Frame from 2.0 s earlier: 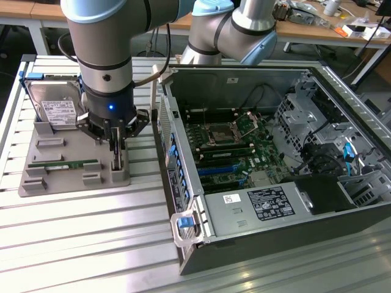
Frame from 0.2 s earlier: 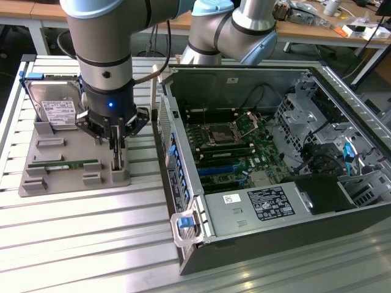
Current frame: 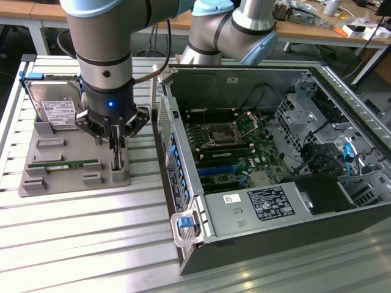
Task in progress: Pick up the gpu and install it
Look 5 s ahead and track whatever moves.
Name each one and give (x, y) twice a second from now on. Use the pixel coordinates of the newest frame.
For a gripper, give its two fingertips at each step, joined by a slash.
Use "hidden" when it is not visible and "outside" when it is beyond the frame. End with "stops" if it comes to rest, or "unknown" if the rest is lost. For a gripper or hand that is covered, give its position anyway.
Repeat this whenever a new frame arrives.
graphics card: (117, 140) (116, 138) (116, 136) (116, 135) (116, 132) (115, 130) (115, 127) (115, 123) (114, 120) (114, 116) (113, 112)
gripper: (101, 144)/(92, 145) (100, 142)/(92, 143) (100, 139)/(91, 141) (100, 138)/(91, 139) (99, 135)/(90, 136) (99, 132)/(89, 133) (98, 129)/(89, 130) (97, 125)/(88, 126) (97, 121)/(87, 122) (96, 117)/(86, 118) (95, 112)/(85, 114)

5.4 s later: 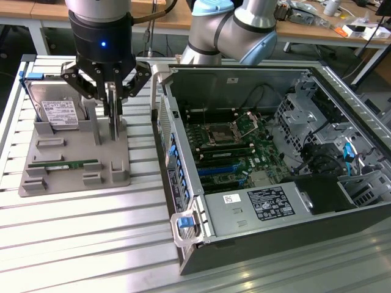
graphics card: (113, 108) (113, 106) (112, 103) (112, 100) (111, 96) (111, 93) (111, 89) (110, 85) (110, 81) (109, 75) (108, 70)
gripper: (95, 110)/(84, 111) (94, 107)/(84, 108) (94, 104)/(83, 106) (93, 101)/(82, 102) (92, 98)/(82, 99) (91, 93)/(81, 94) (91, 89)/(79, 90) (90, 85)/(78, 86) (89, 80)/(77, 81) (88, 76)/(77, 77) (87, 70)/(75, 70)

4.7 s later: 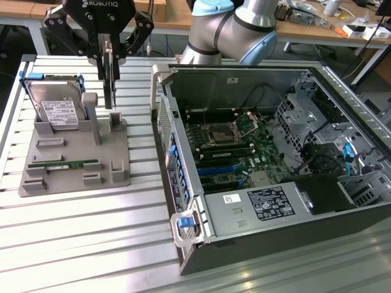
graphics card: (109, 73) (108, 69) (108, 64) (108, 60) (113, 60) (118, 60) (123, 60) (128, 60) (132, 60) (136, 60) (140, 60)
gripper: (88, 74)/(76, 74) (87, 67)/(74, 68) (85, 61)/(73, 62) (85, 61)/(73, 61) (92, 61)/(80, 61) (97, 61)/(85, 61) (102, 60)/(90, 61) (107, 60)/(95, 61) (111, 60)/(100, 61) (115, 60)/(104, 61) (119, 60)/(107, 61)

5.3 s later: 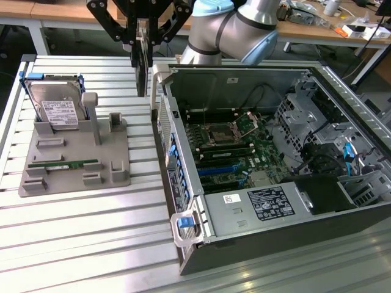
graphics card: (142, 60) (146, 61) (151, 61) (156, 61) (161, 62) (170, 62) (179, 63) (187, 63) (194, 63) (200, 63) (204, 63)
gripper: (122, 60)/(110, 61) (125, 60)/(114, 61) (131, 60)/(120, 60) (137, 60)/(125, 60) (142, 60)/(131, 60) (150, 59)/(139, 60) (158, 59)/(147, 60) (167, 59)/(156, 60) (174, 59)/(164, 59) (181, 59)/(171, 59) (187, 59)/(177, 59)

